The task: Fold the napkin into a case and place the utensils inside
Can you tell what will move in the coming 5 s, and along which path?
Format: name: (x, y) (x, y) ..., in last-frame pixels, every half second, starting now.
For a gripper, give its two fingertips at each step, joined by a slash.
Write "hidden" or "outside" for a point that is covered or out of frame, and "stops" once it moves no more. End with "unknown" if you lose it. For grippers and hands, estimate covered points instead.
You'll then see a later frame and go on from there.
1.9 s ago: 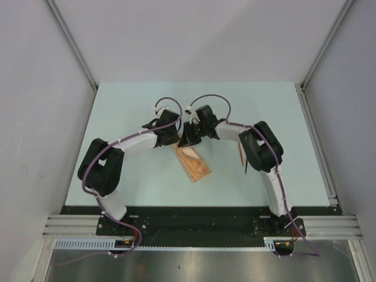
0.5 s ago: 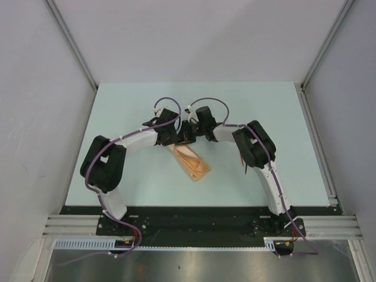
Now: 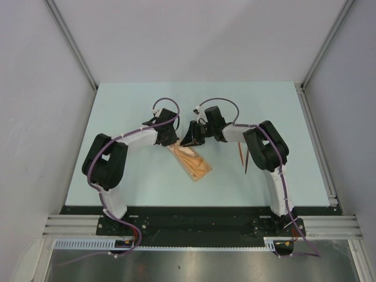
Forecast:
robot's left gripper: (174, 142)/(174, 142) (174, 142)/(174, 142) (177, 142)/(177, 142) (175, 144)/(181, 142) (177, 146)/(181, 145) (179, 147)/(184, 145) (160, 139)/(166, 136) (143, 141)/(150, 137) (147, 145)/(153, 141) stops
robot's right gripper: (181, 145)/(183, 145) (174, 148)/(174, 148) (186, 146)/(189, 146) (197, 156)/(201, 156) (193, 163)/(196, 163) (194, 167)/(196, 167) (187, 155)/(192, 154) (175, 159)/(188, 150) (183, 168)/(194, 158) (184, 167)/(190, 161) (188, 162)/(188, 162)

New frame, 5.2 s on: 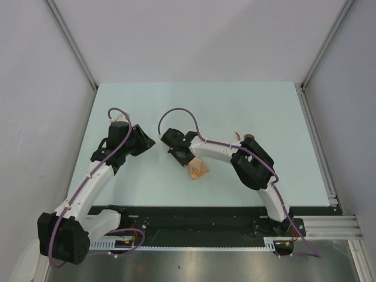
peach cloth napkin: (186, 159) (172, 162) (176, 160) (181, 158) (184, 157) (186, 156) stops
orange plastic fork: (240, 149) (240, 149) (240, 149) (240, 149) (240, 149) (240, 149) (240, 149) (240, 149) (240, 149) (232, 143) (215, 138)
robot's left gripper: (147, 146)/(154, 142) (148, 146)/(154, 142) (147, 146)/(154, 142) (151, 147)/(158, 143) (163, 147)/(170, 143) (177, 139)/(181, 137) (180, 138)/(183, 136) (179, 131)/(192, 127) (196, 162)/(205, 164) (201, 164)/(212, 167) (209, 157)/(219, 161)
robot's right gripper: (187, 162)/(187, 162) (171, 163)/(171, 163) (175, 159)/(175, 159) (182, 157)/(182, 157) (195, 153)/(200, 156) (190, 164)/(195, 162) (200, 175)/(201, 175) (217, 144)/(232, 145) (228, 139)/(242, 139) (233, 136)/(233, 136) (215, 125)/(215, 125)

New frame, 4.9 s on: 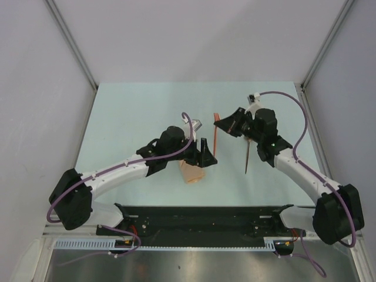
orange plastic fork: (216, 133) (212, 154) (199, 168) (196, 174) (199, 170) (198, 157) (192, 162) (189, 167) (187, 172) (197, 170) (198, 167)
robot's left gripper: (205, 158)/(217, 161) (211, 166)/(211, 166) (192, 183)/(192, 183) (189, 187)/(189, 187) (173, 161)/(184, 161) (179, 151)/(185, 147) (188, 146)/(188, 146) (188, 156)/(188, 156) (176, 142)/(187, 139) (176, 133)/(176, 133) (179, 131)/(179, 131)
robot's right gripper: (216, 123)/(216, 123) (216, 132)/(219, 135) (211, 148)/(216, 145) (207, 160)/(207, 160) (216, 169)/(216, 169) (209, 160)/(209, 160) (199, 155)/(205, 157) (198, 175)/(201, 174) (197, 184)/(197, 184) (207, 184)/(207, 184) (205, 179)/(205, 179)

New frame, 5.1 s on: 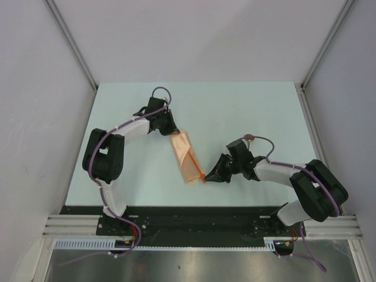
orange plastic fork: (197, 167) (197, 167) (194, 161) (191, 155) (190, 154) hidden hidden (190, 154) stops
copper spoon: (248, 153) (248, 153) (248, 153) (248, 153) (248, 153) (248, 153) (244, 150) (219, 130) (206, 131) (194, 137) (195, 146)
robot's left gripper: (179, 132)/(179, 132) (180, 137)/(180, 137) (181, 137)/(181, 137) (182, 138)/(182, 138) (181, 137)/(183, 136) (198, 153)/(207, 156) (203, 165)/(214, 172) (207, 148)/(216, 151) (211, 149)/(211, 149) (186, 152)/(186, 152) (184, 156)/(184, 156)
robot's right gripper: (205, 179)/(205, 179) (205, 180)/(205, 180) (200, 171)/(200, 171) (196, 165)/(196, 165) (199, 158)/(211, 166) (240, 150)/(258, 153) (243, 147)/(243, 147) (217, 126)/(217, 126) (206, 130)/(207, 130) (218, 111)/(228, 115) (207, 126)/(218, 128)

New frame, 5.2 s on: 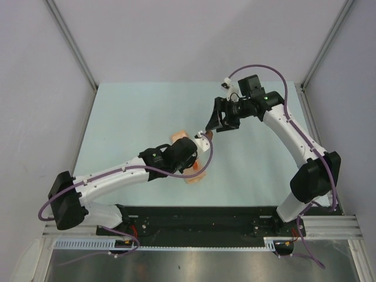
copper spoon: (196, 148) (195, 153) (191, 153) (187, 151) (183, 149) (186, 155) (194, 163) (203, 171) (204, 171) (202, 170) (197, 169)
robot's left gripper: (185, 158)/(185, 158) (181, 154)/(183, 157) (158, 140)/(176, 139) (176, 142)/(184, 135) (180, 135)/(180, 135) (180, 140)/(180, 140) (169, 133)/(174, 131) (179, 136)/(179, 136) stops
robot's right gripper: (206, 129)/(216, 131) (210, 141)/(210, 141) (219, 162)/(219, 162) (207, 149)/(207, 149) (192, 155)/(194, 158) (191, 166)/(191, 166) (207, 181)/(207, 181) (216, 191)/(216, 191) (217, 187)/(217, 187) (212, 188)/(212, 188) (207, 189)/(207, 189)

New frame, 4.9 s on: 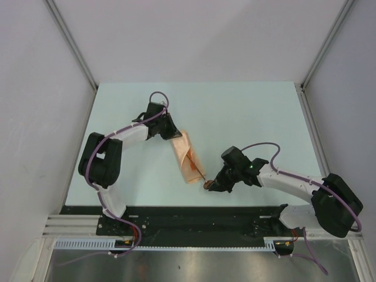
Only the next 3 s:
copper spoon: (198, 170) (193, 166) (190, 162) (186, 158) (185, 156) stops
robot's right gripper: (208, 189)/(208, 189) (201, 185)/(201, 185) (195, 180)/(195, 180) (190, 176)/(190, 176) (187, 171)/(188, 171) (184, 167)/(189, 175) (187, 162)/(200, 174)

